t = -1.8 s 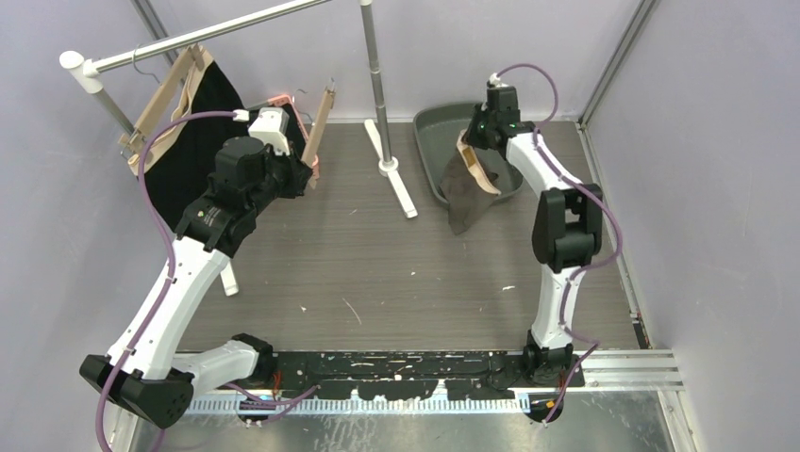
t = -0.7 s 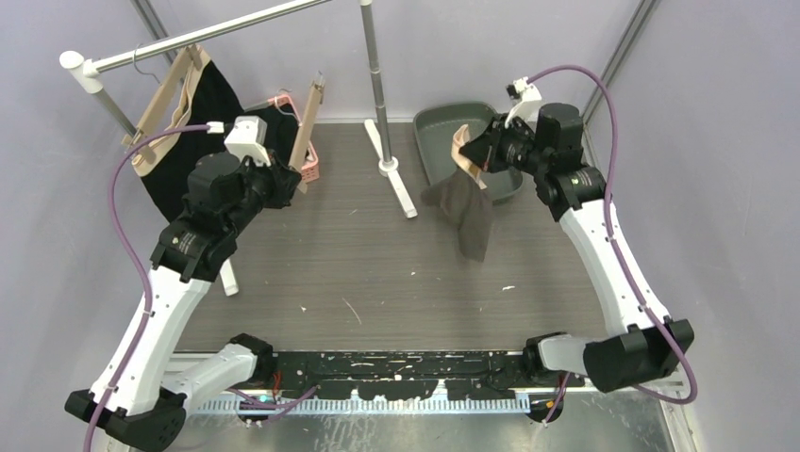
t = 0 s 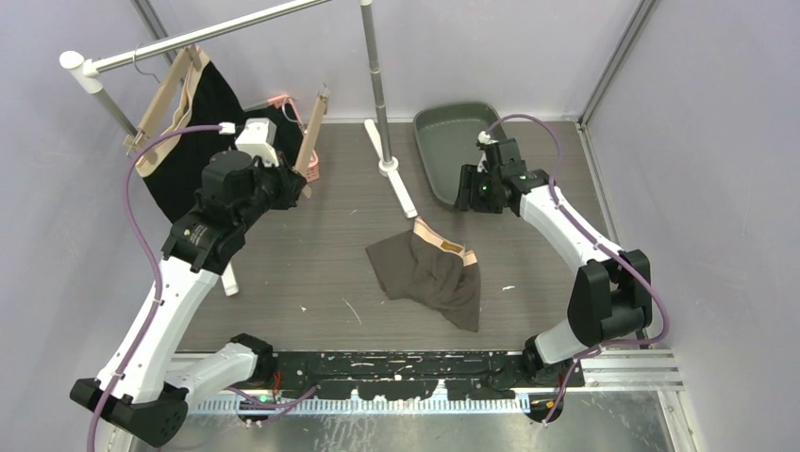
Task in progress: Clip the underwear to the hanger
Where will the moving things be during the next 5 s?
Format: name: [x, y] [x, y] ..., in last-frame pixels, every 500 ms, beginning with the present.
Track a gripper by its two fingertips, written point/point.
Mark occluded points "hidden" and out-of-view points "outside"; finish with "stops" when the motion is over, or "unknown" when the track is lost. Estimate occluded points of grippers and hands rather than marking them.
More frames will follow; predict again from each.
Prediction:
brown underwear with beige waistband: [430, 271] [430, 271] [430, 271] [449, 260] [474, 250] [475, 250] [475, 250] [475, 250] [475, 259] stops
robot's right gripper: [455, 207]/[475, 209] [450, 251]/[470, 253] [450, 267]/[463, 269] [480, 250]/[480, 250] [486, 219]/[504, 222] [415, 236]/[431, 234] [405, 241]/[424, 240] [402, 249]/[424, 248] [402, 286]/[424, 284] [401, 224]/[432, 224] [433, 231]/[464, 233]

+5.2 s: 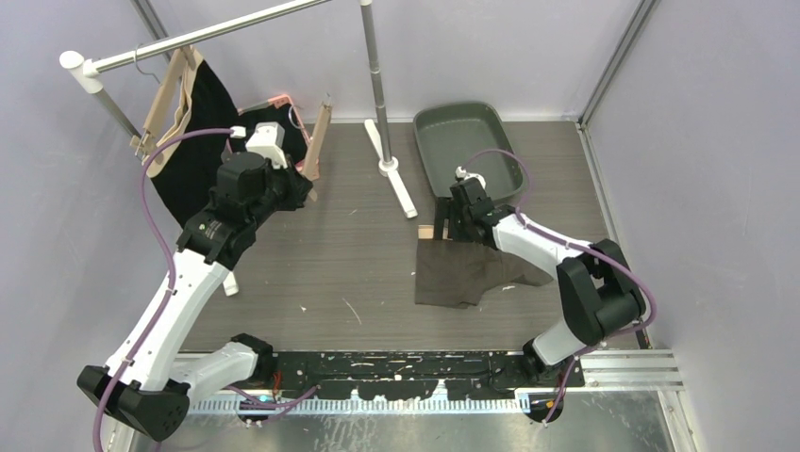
brown underwear with beige waistband: [475, 262] [474, 262] [471, 257] [470, 261] [452, 258] [428, 253] [406, 252] [391, 249] [376, 247] [368, 245] [367, 244]
wooden clip hanger: [316, 144] [317, 144] [317, 144] [316, 144] [322, 146] [331, 149] [339, 147] [347, 148] stops
robot's left gripper: [304, 183]/[309, 183] [305, 182]/[309, 182] [304, 182]/[308, 182] [304, 182]/[308, 182] [306, 189]/[310, 189] [317, 193]/[320, 193] [324, 186]/[327, 186] [329, 190]/[332, 190] stops
robot's right gripper: [437, 234]/[467, 235] [436, 235]/[465, 234] [439, 229]/[458, 228] [449, 231]/[452, 231] [441, 237]/[442, 237] [414, 228]/[415, 227] [389, 227]/[389, 226] [376, 224]/[376, 224] [360, 220]/[361, 219] stops

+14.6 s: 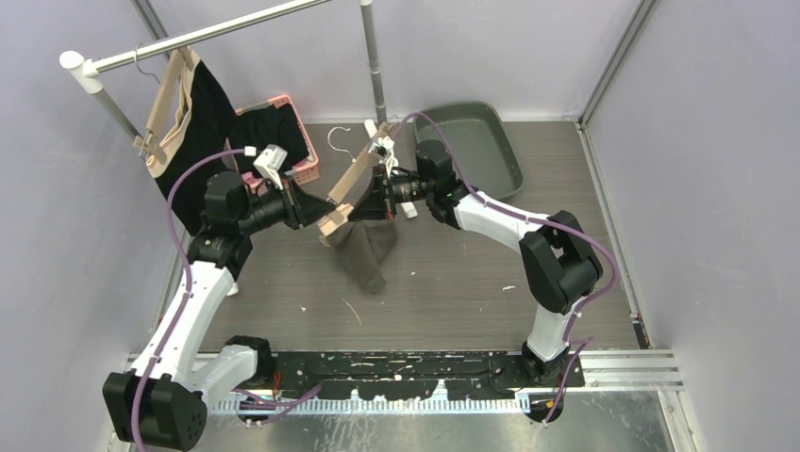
brown underwear with beige waistband: [360, 241] [361, 243] [362, 244] [364, 249] [357, 269] [354, 273] [354, 273] stops
wooden clip hanger: [358, 165] [358, 169] [358, 174] [359, 180] [357, 184] [336, 181] [312, 175] [304, 171] [299, 170] stops
robot's left gripper: [331, 204]/[333, 205] [332, 205]/[334, 206] [333, 207]/[336, 208] [333, 211]/[338, 212] [332, 213]/[337, 213] [321, 213]/[327, 212] [303, 205]/[310, 202] [296, 202]/[303, 199] [293, 202]/[299, 199] stops
robot's right gripper: [348, 217]/[348, 217] [348, 219]/[348, 218] [349, 220]/[349, 219] [348, 222]/[349, 216] [359, 232]/[363, 224] [351, 263]/[358, 252] [340, 262]/[351, 246] [328, 266]/[337, 247] [326, 272]/[332, 252] [324, 277]/[329, 257] [320, 273]/[325, 256]

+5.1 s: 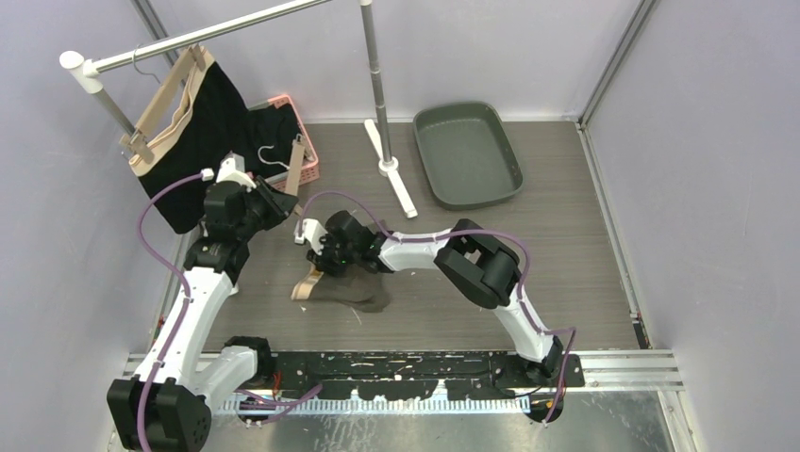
brown underwear with beige waistband: [346, 276] [370, 269] [372, 250] [375, 234] [380, 220] [383, 216] [385, 215] [387, 216] [403, 235] [416, 244] [418, 245]
wooden clip hanger: [294, 170] [305, 170] [325, 155] [337, 146] [344, 135] [349, 137] [355, 143] [360, 150] [357, 167] [361, 196] [359, 203]
robot's left gripper: [288, 202]/[294, 198] [294, 201]/[300, 198] [312, 191]/[317, 188] [320, 187]/[324, 186] [328, 177]/[331, 177] [332, 175]/[333, 175] [331, 179]/[333, 180] [331, 184]/[333, 184] [330, 197]/[332, 197] [337, 219]/[340, 217] [336, 233]/[339, 230]
robot's right gripper: [319, 268]/[321, 261] [343, 259]/[344, 257] [359, 215]/[359, 214] [365, 203]/[365, 202] [374, 188]/[374, 187] [378, 184]/[378, 183] [378, 185]/[379, 184] [380, 182]/[380, 181] [392, 203]/[393, 202] [403, 213]/[404, 212] [411, 214]/[412, 213]

